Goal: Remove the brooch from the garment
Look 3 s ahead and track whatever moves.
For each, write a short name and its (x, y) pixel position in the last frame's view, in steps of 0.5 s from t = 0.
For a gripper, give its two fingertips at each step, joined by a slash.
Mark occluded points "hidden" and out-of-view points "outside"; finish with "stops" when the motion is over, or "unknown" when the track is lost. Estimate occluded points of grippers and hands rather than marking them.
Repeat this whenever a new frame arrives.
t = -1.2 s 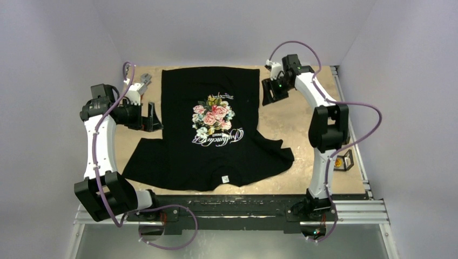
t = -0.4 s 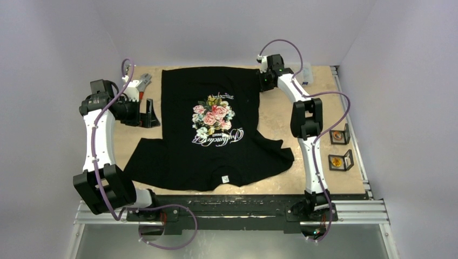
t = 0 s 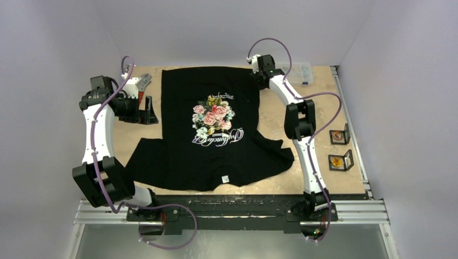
robot's left gripper: (141, 119)/(158, 121) (141, 119)/(158, 121) (141, 119)/(158, 121) (140, 120)/(158, 121) (142, 120)/(159, 121) (143, 125)/(160, 127) (145, 133)/(162, 134)
robot's right gripper: (262, 85)/(263, 84) (255, 84)/(257, 83) (252, 104)/(254, 103) (257, 88)/(263, 83) (269, 83)/(281, 76) (283, 134)/(287, 133) (279, 125)/(293, 120)

